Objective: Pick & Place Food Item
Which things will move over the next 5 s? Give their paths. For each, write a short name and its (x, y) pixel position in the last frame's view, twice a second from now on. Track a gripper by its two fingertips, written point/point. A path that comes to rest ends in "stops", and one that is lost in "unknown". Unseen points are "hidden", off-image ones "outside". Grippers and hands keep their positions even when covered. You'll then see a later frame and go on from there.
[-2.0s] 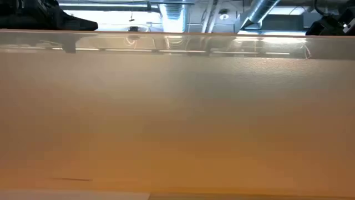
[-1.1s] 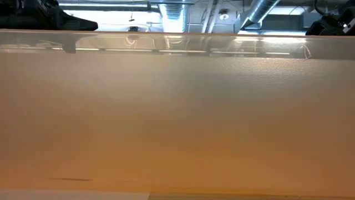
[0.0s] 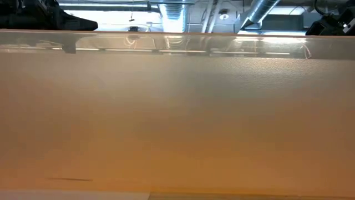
left gripper: (97, 23)/(97, 28) (96, 15)/(96, 18) (95, 18)/(95, 21) (86, 3)/(85, 6) (83, 2)/(82, 4) outside outside outside outside outside outside
right gripper: (306, 34)/(310, 38) (306, 34)/(310, 38) (306, 27)/(311, 33) (288, 29)/(292, 33) (304, 21)/(309, 24) (304, 14)/(309, 17) outside outside outside (307, 7)/(310, 11) outside

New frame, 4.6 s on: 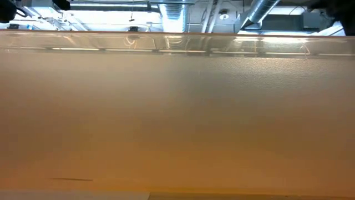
teal-handled pan: hidden hidden hidden hidden hidden hidden hidden (283, 1) (256, 0) (224, 5) (180, 30)
right gripper: (307, 7)/(310, 11) outside outside outside outside outside outside (282, 23)/(304, 27) (223, 24)/(241, 30) (187, 26)/(206, 33) (196, 52)/(215, 55)

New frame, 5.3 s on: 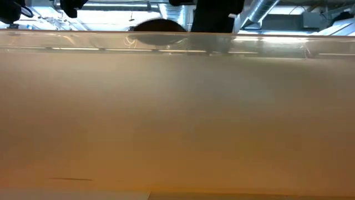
teal-handled pan: (186, 39) (172, 42) (156, 72) (123, 131) (92, 153) stops
right gripper: (200, 58)/(219, 61) (186, 64)/(208, 67) (180, 71)/(210, 74) (177, 73)/(211, 76) (180, 54)/(211, 58) (202, 16)/(214, 22) outside outside outside outside outside

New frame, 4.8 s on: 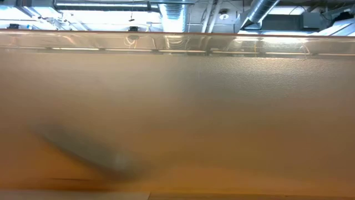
orange food item: hidden hidden hidden hidden hidden hidden hidden hidden (13, 51) (19, 40) hidden
left gripper: outside outside outside outside outside outside outside (3, 81)/(21, 81) (8, 57)/(31, 57) (12, 52)/(42, 52) (30, 46)/(58, 46)

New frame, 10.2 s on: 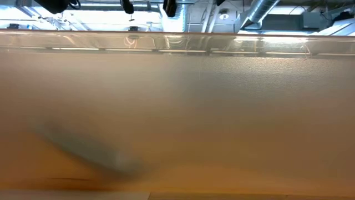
teal-handled pan: (92, 153) (92, 153) (92, 153) (92, 153) (92, 153) (92, 153) (87, 154) (83, 156) (84, 156) (97, 153) (104, 151)
grey and teal cable bundle: hidden hidden hidden hidden (208, 10) (185, 30) (164, 43) (149, 61) (122, 100) hidden hidden
right gripper: (165, 12)/(173, 17) (167, 12)/(174, 17) (168, 13)/(176, 17) (180, 16)/(190, 22) (194, 33)/(214, 36) (194, 59)/(214, 62) (189, 80)/(207, 83) (181, 94)/(205, 97) (172, 92)/(205, 95) (156, 69)/(188, 72) (163, 39)/(192, 44)

